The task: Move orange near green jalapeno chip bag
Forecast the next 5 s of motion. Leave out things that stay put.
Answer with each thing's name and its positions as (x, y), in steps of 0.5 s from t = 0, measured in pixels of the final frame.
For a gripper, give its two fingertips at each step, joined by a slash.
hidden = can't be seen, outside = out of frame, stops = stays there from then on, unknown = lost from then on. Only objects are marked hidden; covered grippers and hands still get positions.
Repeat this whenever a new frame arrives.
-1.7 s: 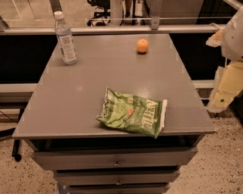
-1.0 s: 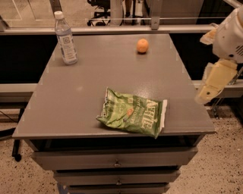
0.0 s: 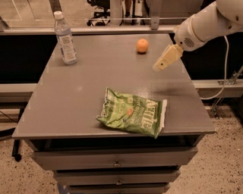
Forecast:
orange: (142, 46) (142, 46) (142, 46) (142, 46) (142, 46) (142, 46) (143, 45) (146, 42) (146, 42) (145, 42) (143, 45)
robot gripper: (155, 69)/(174, 30) (154, 68)/(174, 30) (149, 65)/(171, 30) (141, 60)/(165, 30) (136, 56)/(158, 31) (135, 54)/(154, 34) (136, 50)/(150, 40) (141, 46)/(149, 39) (140, 46)/(148, 37) (139, 47)/(147, 37) (137, 50)/(145, 40)

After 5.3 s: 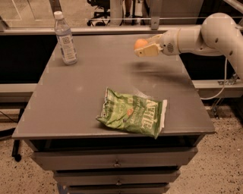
orange: (141, 47) (138, 53) (145, 61) (160, 66) (182, 69) (191, 78) (193, 84) (185, 95) (179, 100) (175, 102) (171, 104)
robot gripper: (136, 52)/(144, 41) (133, 59)/(141, 47) (139, 68)/(147, 54) (153, 74)/(161, 59) (175, 77)/(183, 62) (184, 85)/(193, 70) (186, 91)/(194, 76) (179, 102)/(186, 87) (174, 108)/(181, 91) (170, 110)/(176, 93) (166, 113)/(172, 95)

